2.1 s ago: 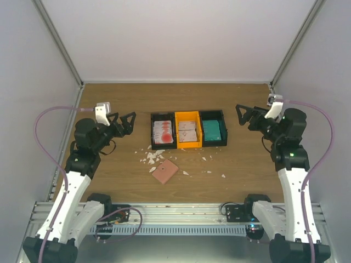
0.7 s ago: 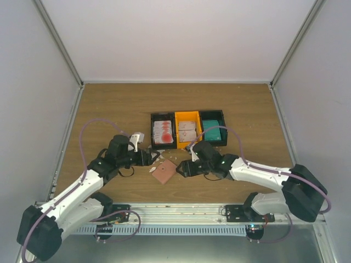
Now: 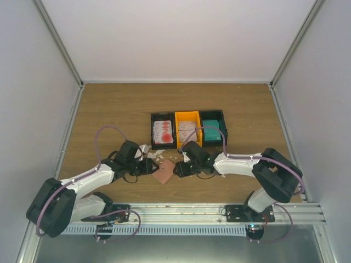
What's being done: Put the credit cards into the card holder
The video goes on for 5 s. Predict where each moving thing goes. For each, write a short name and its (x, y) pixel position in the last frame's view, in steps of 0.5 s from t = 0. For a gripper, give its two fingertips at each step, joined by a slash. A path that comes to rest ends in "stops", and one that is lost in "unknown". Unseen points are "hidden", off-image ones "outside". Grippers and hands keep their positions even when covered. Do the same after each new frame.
pink card holder: (165, 172) (166, 172) (166, 172) (171, 180) (172, 182) (174, 182) (173, 181) (173, 180) (172, 179) (171, 176) (171, 173)
robot's left gripper: (152, 169)/(159, 167) (154, 171)/(159, 170) (155, 171)/(159, 170) (151, 169)/(160, 168) (155, 182)/(160, 180) (165, 173)/(167, 173) (166, 167)/(169, 167) (155, 179)/(163, 177) (162, 184)/(168, 181) (165, 179)/(168, 178) (168, 174)/(170, 173)
robot's right gripper: (174, 172)/(181, 170) (172, 169)/(181, 166) (174, 168)/(179, 166) (179, 180)/(186, 178) (174, 167)/(182, 163) (179, 171)/(185, 168) (183, 176)/(190, 173) (179, 179)/(185, 177) (176, 178)/(180, 176) (174, 177)/(178, 176) (175, 171)/(184, 167)

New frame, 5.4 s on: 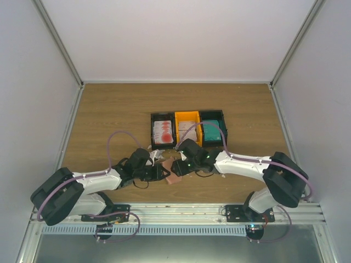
pink card holder: (172, 171) (172, 171) (172, 171) (172, 171) (172, 171) (169, 171) (161, 170) (161, 171) (165, 171) stops
robot's left gripper: (169, 174)/(170, 174) (169, 174)/(170, 174) (169, 174)/(170, 173) (169, 173)/(170, 173) (169, 174)/(170, 173) (160, 172)/(172, 171) (149, 162)/(161, 157) (149, 166)/(157, 163) (154, 172)/(158, 170) (154, 170)/(159, 168) (156, 170)/(162, 168)
robot's right gripper: (171, 170)/(181, 166) (171, 172)/(180, 168) (184, 167)/(193, 164) (179, 165)/(185, 164) (182, 167)/(183, 167) (184, 168)/(185, 168) (171, 164)/(171, 163) (180, 164)/(181, 164) (185, 167)/(186, 167) (187, 170)/(188, 170) (186, 171)/(187, 170)

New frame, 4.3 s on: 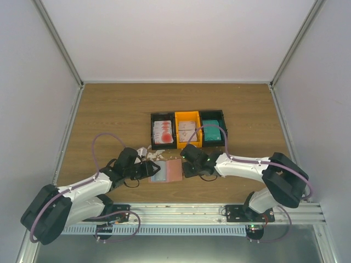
pink card holder: (166, 171) (166, 171) (167, 170) (167, 170) (173, 170) (177, 170) stops
robot's left gripper: (153, 170)/(160, 168) (154, 171)/(160, 169) (159, 172)/(165, 170) (167, 169)/(173, 168) (172, 170)/(179, 169) (182, 166)/(188, 165) (189, 163)/(196, 163) (189, 157)/(196, 158) (172, 159)/(177, 159) (163, 167)/(168, 167) (160, 163)/(166, 163)
robot's right gripper: (187, 169)/(188, 169) (186, 170)/(187, 170) (185, 171)/(186, 170) (183, 170)/(189, 169) (189, 162)/(200, 161) (191, 163)/(203, 162) (198, 158)/(209, 159) (196, 155)/(204, 155) (178, 162)/(180, 162) (173, 171)/(175, 170) (172, 172)/(182, 169)

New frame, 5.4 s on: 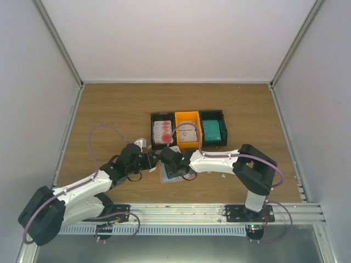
robot's left gripper: (151, 158)/(159, 156) (143, 157)/(151, 155) (146, 152)/(153, 149) (149, 149)/(154, 147) (149, 147)/(153, 145) (150, 145)/(155, 143) stops
robot's right gripper: (169, 172)/(180, 168) (164, 161)/(176, 154) (161, 131)/(168, 123) (161, 136)/(164, 128) (162, 136)/(165, 128) (163, 136)/(164, 132) (163, 135)/(163, 132) (164, 141)/(165, 138) (163, 144)/(165, 137) stops

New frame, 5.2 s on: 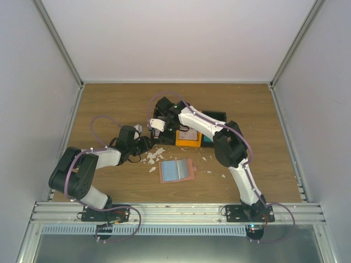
robot's right gripper: (162, 143)/(163, 138) (162, 142)/(164, 135) (161, 143)/(162, 138) (161, 142)/(162, 138) (162, 140)/(162, 138) (161, 142)/(163, 134) (160, 144)/(161, 139) (161, 142)/(162, 138) (161, 141)/(162, 138) (162, 139)/(163, 137) (163, 135)/(163, 135)

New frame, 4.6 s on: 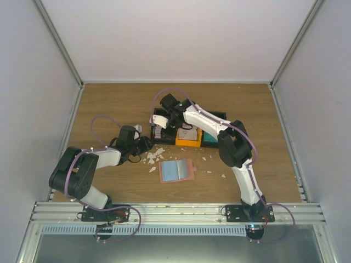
red and white credit card: (163, 133) (164, 131) (164, 129) (164, 126) (167, 120) (170, 118) (167, 123) stops
robot's left gripper: (149, 144)/(154, 142) (149, 144)/(154, 142) (149, 144)/(154, 142) (147, 140)/(153, 137) (148, 137)/(157, 133) (159, 129)/(166, 126) (165, 126)/(167, 125) stops
robot's right gripper: (163, 138)/(163, 137) (163, 135)/(163, 135) (163, 134)/(164, 134) (164, 124)/(164, 123) (171, 117)/(171, 117) (171, 115)/(171, 115) (169, 120)/(169, 120) (172, 121)/(173, 121) (175, 121)/(175, 121) stops

